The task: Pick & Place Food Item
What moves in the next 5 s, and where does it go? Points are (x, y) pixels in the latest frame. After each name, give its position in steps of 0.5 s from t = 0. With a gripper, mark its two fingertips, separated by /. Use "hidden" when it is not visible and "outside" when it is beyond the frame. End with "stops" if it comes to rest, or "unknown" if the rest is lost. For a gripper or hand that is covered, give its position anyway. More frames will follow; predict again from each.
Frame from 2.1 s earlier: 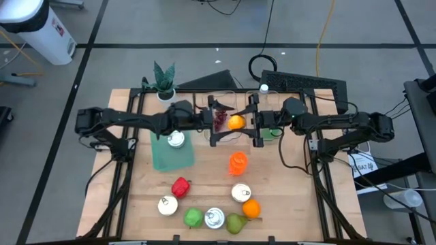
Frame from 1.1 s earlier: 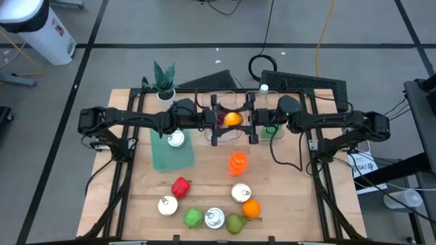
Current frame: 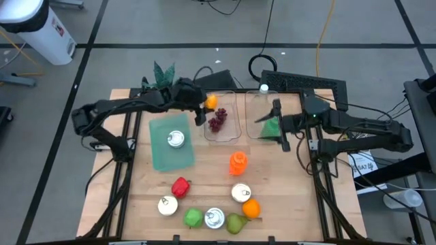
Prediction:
deep clear container: (264, 116) (264, 116) (264, 116) (264, 116) (264, 116) (264, 115) (264, 115) (260, 110) (257, 104) (256, 104) (253, 106)
clear bottle with white cap: (258, 110) (258, 110) (258, 110) (258, 110) (258, 110) (258, 109) (258, 109) (255, 103) (252, 97) (251, 89) (250, 96)
green bottle: (272, 127) (272, 127) (272, 127) (272, 127) (272, 127) (272, 127) (272, 126) (268, 120) (265, 114) (264, 113) (262, 118)
robot's left gripper: (211, 101)/(214, 109) (212, 102)/(214, 109) (210, 103)/(213, 111) (210, 102)/(214, 115) (210, 90)/(214, 104) (207, 85)/(211, 100) (207, 86)/(211, 100) (207, 86)/(211, 100) (207, 87)/(211, 102) (207, 88)/(210, 103) (199, 94)/(202, 110)
robot's right gripper: (258, 137)/(255, 122) (259, 126)/(260, 119) (281, 138)/(281, 137) (282, 148)/(282, 148) (283, 158)/(283, 158) (271, 154)/(271, 154) (266, 145)/(266, 145) (262, 138)/(262, 138) (257, 132)/(257, 132) (256, 133)/(256, 133) (256, 141)/(256, 140)

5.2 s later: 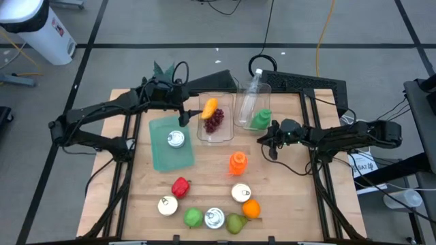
orange bottle: (238, 164) (238, 164) (238, 164) (238, 164) (238, 164) (238, 164) (238, 164) (237, 163) (236, 160) (234, 156) (233, 152)
robot's left gripper: (199, 95)/(203, 111) (199, 100)/(201, 116) (200, 103)/(202, 119) (197, 111)/(198, 128) (182, 124)/(183, 136) (182, 144)/(181, 146) (188, 150)/(188, 153) stops
robot's right gripper: (256, 141)/(257, 140) (256, 133)/(256, 132) (256, 131)/(256, 130) (259, 160)/(257, 158) (282, 164)/(279, 161) (271, 157)/(271, 156) (268, 165)/(268, 165) (261, 182)/(261, 182) (242, 184)/(242, 184) (235, 172)/(235, 172) (234, 161)/(234, 161)

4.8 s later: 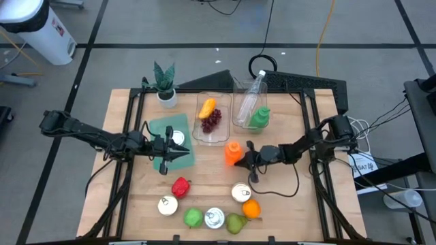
blue-labelled tin can: (241, 193) (241, 193) (240, 193) (243, 189) (252, 179) (257, 173) stops
robot's left gripper: (190, 150)/(189, 153) (190, 151)/(190, 153) (190, 151)/(190, 153) (190, 150)/(190, 152) (190, 150)/(190, 153) (190, 150)/(190, 153) (190, 150)/(190, 152) (190, 149)/(190, 151) (190, 141)/(190, 143) (199, 148)/(199, 150) (217, 178)/(216, 182)
robot's right gripper: (234, 164)/(234, 164) (238, 170)/(238, 170) (245, 189)/(245, 189) (243, 179)/(243, 179) (255, 170)/(255, 170) (257, 175)/(256, 171) (262, 182)/(259, 175) (260, 178)/(259, 174) (264, 174)/(264, 174) (261, 178)/(261, 178) (260, 178)/(260, 178)

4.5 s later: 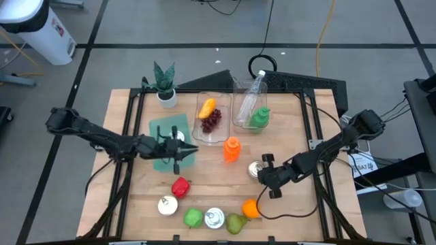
blue-labelled tin can: (258, 171) (256, 173) (255, 174) (251, 177) (247, 176) (246, 175) (246, 178) (237, 179) (210, 166) (178, 148) (167, 138)
robot's left gripper: (199, 148)/(199, 150) (217, 178)/(216, 182) (236, 174)/(232, 189) (242, 169)/(239, 187) (242, 167)/(239, 186) (247, 166)/(244, 184) (247, 174)/(245, 183) (239, 177)/(237, 186) (199, 168)/(199, 178) (166, 141)/(169, 151) (163, 137)/(163, 146)
robot's right gripper: (261, 178)/(261, 178) (260, 178)/(260, 178) (257, 180)/(257, 180) (250, 180)/(250, 180) (247, 174)/(247, 174) (245, 173)/(245, 173) (245, 176)/(245, 176) (248, 176)/(247, 170) (257, 174)/(254, 168) (258, 172)/(256, 169) (259, 176)/(258, 175)

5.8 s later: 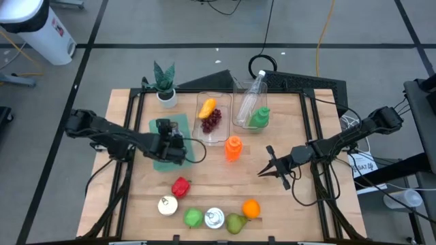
robot's left gripper: (171, 127)/(171, 135) (176, 129)/(176, 137) (176, 134)/(177, 145) (176, 136)/(177, 148) (187, 139)/(187, 150) (185, 154)/(185, 157) (182, 149)/(182, 151) stops
robot's right gripper: (258, 175)/(258, 175) (258, 175)/(258, 175) (258, 176)/(258, 175) (258, 175)/(258, 175) (258, 175)/(258, 175) (258, 175)/(258, 175) (258, 175)/(258, 174) (251, 161)/(250, 157) (241, 151)/(239, 138) (236, 149)/(233, 137) (235, 152)/(230, 138)

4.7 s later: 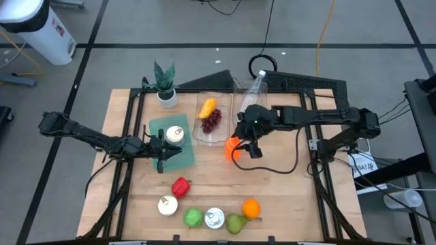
yellow mango: (207, 108) (207, 108) (207, 108) (207, 108) (207, 108) (204, 100) stops
orange bottle: (233, 148) (233, 148) (233, 148) (233, 148) (230, 149) (223, 131) (236, 84) (240, 79) (239, 85) (241, 86) (241, 90)
shallow clear container: (212, 118) (212, 118) (212, 118) (212, 118) (212, 118) (208, 109) stops
purple grapes: (211, 120) (211, 120) (211, 120) (211, 120) (211, 120) (207, 112) stops
robot's right gripper: (235, 148)/(232, 137) (234, 149)/(229, 132) (235, 147)/(231, 131) (233, 153)/(229, 136) (232, 150)/(229, 140) (226, 133)/(224, 123) (235, 81)/(238, 71) (235, 78)/(238, 69) (234, 84)/(237, 76) (236, 82)/(240, 76) (236, 87)/(241, 80)

